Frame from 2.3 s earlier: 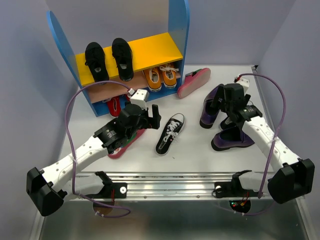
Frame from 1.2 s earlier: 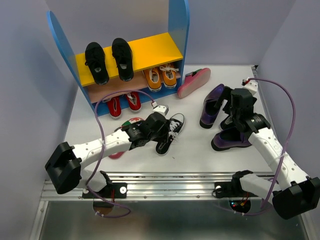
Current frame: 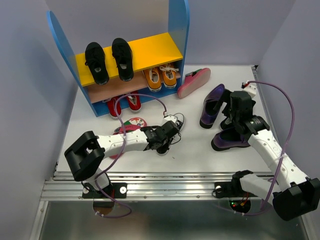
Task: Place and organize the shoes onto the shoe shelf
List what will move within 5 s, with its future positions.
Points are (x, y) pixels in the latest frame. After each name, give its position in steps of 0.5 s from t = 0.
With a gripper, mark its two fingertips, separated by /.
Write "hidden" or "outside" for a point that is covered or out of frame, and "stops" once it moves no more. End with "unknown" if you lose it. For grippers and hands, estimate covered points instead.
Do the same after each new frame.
black sneaker with white laces: (170, 134) (164, 124) (155, 113) (150, 105) (149, 102) (147, 100) (148, 100) (149, 100) stops
robot's left gripper: (164, 143)/(164, 143) (161, 134)/(161, 134) (159, 121)/(159, 121) (152, 115)/(152, 115) (149, 107)/(149, 107) (146, 107)/(152, 105) (148, 114)/(161, 111) (149, 116)/(159, 115) (151, 115)/(156, 115) (150, 116)/(153, 116) (151, 111)/(151, 111)

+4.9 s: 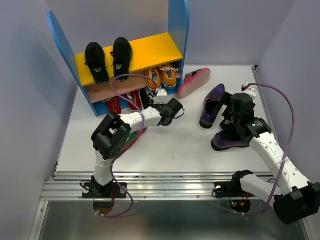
black sneaker with white laces: (149, 98) (147, 93) (147, 89) stops
pink patterned flip-flop: (194, 83) (194, 83) (194, 83) (194, 83) (194, 83) (194, 83) (194, 83) (194, 83) (194, 83) (195, 83) (202, 83)
robot's left gripper: (151, 114)/(151, 114) (149, 106)/(149, 106) (150, 101)/(150, 101) (150, 98)/(150, 98) (148, 98)/(154, 96) (145, 102)/(157, 100) (144, 103)/(158, 101) (134, 104)/(148, 100) (133, 106)/(148, 102) stops
robot's right gripper: (218, 106)/(235, 112) (217, 107)/(234, 113) (218, 108)/(236, 114) (221, 109)/(238, 115) (221, 109)/(239, 115) (219, 110)/(236, 117) (204, 101)/(220, 107) (184, 86)/(198, 91) (181, 88)/(195, 92) (183, 89)/(197, 92) (208, 89)/(222, 94)

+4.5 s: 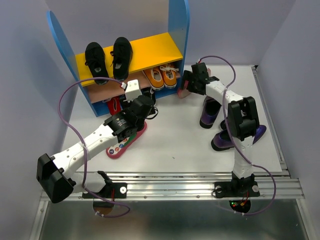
black sneaker with white laces: (238, 115) (238, 115) (238, 115) (238, 115) (238, 115) (238, 113) (225, 101) (204, 102) (185, 115) (177, 121) (177, 121)
pink patterned flip-flop: (194, 83) (202, 83) (209, 83) stops
robot's left gripper: (135, 106)/(149, 103) (135, 106)/(149, 103) (138, 105)/(152, 103) (140, 104)/(155, 103) (142, 104)/(156, 103) (142, 105)/(156, 103) (143, 104)/(157, 103) (127, 97)/(141, 94) (126, 104)/(140, 100) (132, 117)/(145, 115) (165, 128)/(177, 127)
robot's right gripper: (183, 89)/(197, 92) (208, 89)/(222, 94) (220, 86)/(235, 94) (232, 113)/(243, 122) (230, 113)/(242, 122) (233, 116)/(234, 116) (235, 99)/(236, 99) (185, 110)/(185, 110) (179, 121)/(179, 121) (174, 116)/(189, 114) (202, 98)/(220, 103)

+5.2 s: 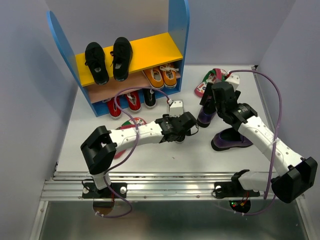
black sneaker with white laces: (177, 121) (177, 121) (175, 120) (173, 115) (170, 103) (168, 95) (167, 91) (166, 88) stops
robot's left gripper: (173, 128)/(185, 128) (174, 135)/(184, 135) (177, 133)/(177, 133) (176, 127)/(176, 127) (173, 114)/(173, 114) (171, 105)/(171, 105) (170, 102)/(170, 102) (168, 98)/(173, 98) (165, 103)/(176, 101) (167, 102)/(176, 101) (171, 103)/(171, 103)
robot's right gripper: (205, 98)/(223, 103) (206, 97)/(224, 102) (206, 97)/(224, 102) (206, 98)/(224, 103) (207, 99)/(225, 104) (210, 99)/(228, 105) (210, 101)/(229, 106) stops

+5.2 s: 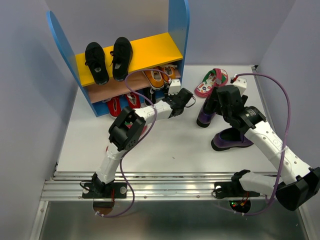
robot's left gripper: (170, 103)/(171, 103) (169, 95)/(170, 95) (168, 93)/(171, 93) (166, 97)/(173, 97) (173, 105)/(173, 105) (158, 115)/(158, 115) (153, 110)/(153, 110) (153, 103)/(153, 103) (154, 106)/(154, 106) (159, 117)/(163, 118) (132, 129)/(147, 128)
robot's right gripper: (211, 102)/(229, 108) (213, 103)/(232, 108) (214, 103)/(232, 109) (214, 102)/(233, 109) (214, 104)/(233, 110) (215, 107)/(233, 114) (215, 107)/(233, 114) (217, 108)/(235, 115) (216, 109)/(234, 116) (214, 111)/(232, 118) (211, 112)/(228, 118)

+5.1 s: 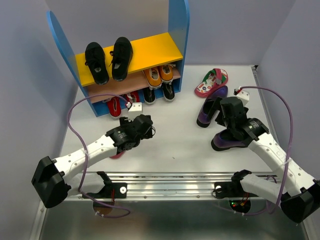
pink patterned flip-flop: (126, 138) (126, 138) (129, 138) (144, 140) (157, 139) (164, 137) (166, 137) (166, 137) (169, 129) (164, 99) (157, 64)
robot's left gripper: (131, 130)/(147, 129) (127, 138)/(142, 135) (131, 137)/(137, 135) (151, 137)/(151, 137) (173, 133)/(183, 133) (161, 128)/(175, 133) (153, 133)/(167, 138) (157, 131)/(159, 132) (158, 127)/(158, 127) (155, 99)/(155, 99) (144, 61)/(144, 61)

